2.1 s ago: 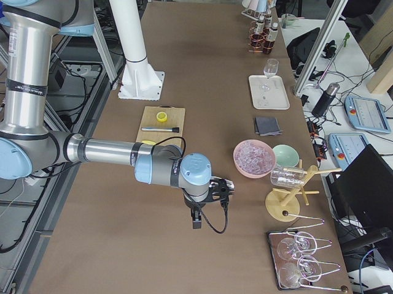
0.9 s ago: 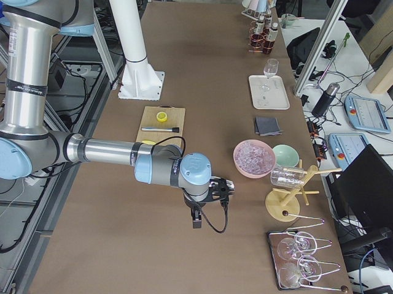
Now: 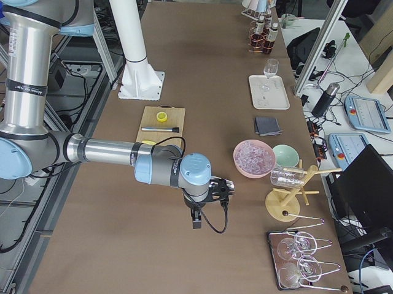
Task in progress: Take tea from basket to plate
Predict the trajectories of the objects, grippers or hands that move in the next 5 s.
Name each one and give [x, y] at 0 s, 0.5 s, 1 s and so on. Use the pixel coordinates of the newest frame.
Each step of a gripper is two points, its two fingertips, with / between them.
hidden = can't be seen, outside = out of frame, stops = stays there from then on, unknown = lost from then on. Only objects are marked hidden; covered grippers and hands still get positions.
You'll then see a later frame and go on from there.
robot's left gripper: outside/[227, 1] outside/[227, 1] outside/[227, 0] outside/[227, 0] outside/[227, 1] outside/[227, 1] outside/[229, 0] outside outside outside outside

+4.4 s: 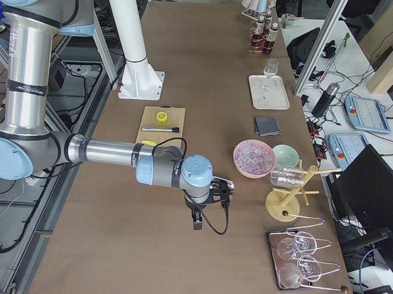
copper wire basket: [262, 36] [262, 36] [262, 35] [261, 34] [261, 33] [259, 31] [251, 28] [242, 24] [230, 35] [216, 56] [210, 62]
white-capped tea bottle: [270, 39] [270, 39] [270, 39] [271, 38] [271, 36] [270, 34] [261, 30] [252, 26] [240, 37] [227, 58] [220, 67]
white-capped tea bottle: [258, 33] [258, 33] [258, 33] [257, 31] [257, 30] [255, 28] [245, 24] [236, 20] [224, 30] [211, 51] [204, 59]
white-capped tea bottle: [266, 27] [266, 27] [266, 27] [265, 26] [265, 25] [263, 23] [254, 19] [246, 15] [236, 26] [224, 46] [218, 51]
robot's left gripper: outside outside outside/[265, 1] [277, 1]/[265, 4] [273, 3]/[269, 4] outside outside outside [236, 4]/[233, 4] [224, 20]/[221, 20] [212, 34]/[209, 34]
robot's right gripper: [196, 201]/[197, 224] [197, 199]/[199, 222] [198, 196]/[201, 218] [198, 196]/[200, 219] [203, 192]/[205, 215] [213, 186]/[213, 208] [215, 183]/[216, 205] [214, 186]/[215, 208] [218, 184]/[220, 205] [223, 175]/[227, 195] [225, 163]/[230, 182]

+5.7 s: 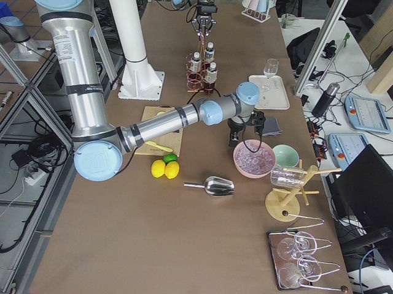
white-capped tea bottle: [210, 79] [209, 81] [208, 83] [208, 83] [208, 83] [207, 83] [207, 83] [207, 83] [212, 78] [219, 70] [243, 71]
robot's right gripper: [232, 130]/[231, 146] [235, 100]/[230, 114] [236, 81]/[229, 93] [226, 68]/[219, 77] [218, 66]/[212, 74] [215, 67]/[209, 74] [212, 67]/[207, 73] [210, 69]/[207, 72] [211, 66]/[208, 69] [218, 52]/[215, 55] [248, 51]/[246, 54]

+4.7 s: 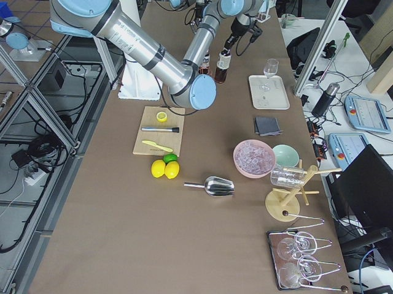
copper wire basket: [198, 77] [201, 75] [212, 64] [223, 53] [234, 41] [242, 29] [250, 18] [257, 16] [260, 20] [261, 24] [262, 28]
white-capped tea bottle: [222, 67] [254, 73] [262, 79] [269, 85] [273, 90] stops
white-capped tea bottle: hidden hidden hidden hidden [228, 36] [236, 26] [244, 16] [252, 14] [256, 17] [257, 21] [257, 24]
white-capped tea bottle: [204, 64] hidden hidden hidden [238, 30] [246, 20] [254, 11] [262, 9] [265, 13] [268, 17] [269, 20]
robot's left gripper: [204, 46]/[200, 46] [207, 43]/[203, 43] [211, 36]/[207, 36] [223, 21]/[219, 22] [239, 2]/[235, 3] outside outside outside outside outside outside
robot's right gripper: [226, 50]/[223, 53] [258, 55]/[256, 58] [272, 69]/[271, 73] [274, 73]/[274, 77] [275, 76]/[275, 80] [272, 73]/[273, 77] [271, 73]/[272, 77] [270, 73]/[272, 78] [271, 69]/[274, 76] [261, 76]/[264, 85] [242, 108]/[246, 120]

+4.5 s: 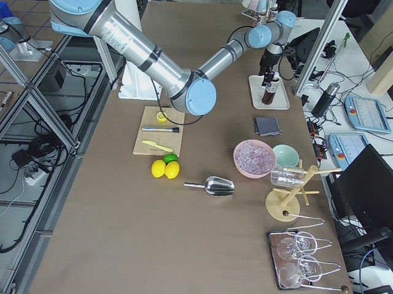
copper wire basket: [262, 24] [262, 28] [262, 31] [262, 34] stops
white-capped tea bottle: [257, 21] [257, 24] [258, 27] [258, 30] stops
white-capped tea bottle: [268, 18] [269, 20] [269, 22] [270, 25] stops
robot's left gripper: outside outside outside/[270, 1] [273, 0]/[270, 1] [273, 0]/[270, 1] outside/[268, 2] outside/[265, 2] outside/[265, 2] outside outside outside
robot's right gripper: [260, 78]/[262, 87] [240, 111]/[244, 124] [226, 148]/[229, 165] [217, 173]/[217, 192] [212, 190]/[212, 211] [210, 195]/[210, 217] [212, 195]/[212, 216] [212, 195]/[211, 216] [214, 192]/[212, 213] [217, 190]/[215, 211] [217, 191]/[215, 212]

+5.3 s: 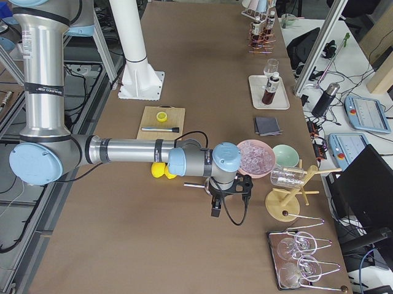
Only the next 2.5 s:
robot's left gripper: outside/[237, 2] outside/[230, 1] outside stops

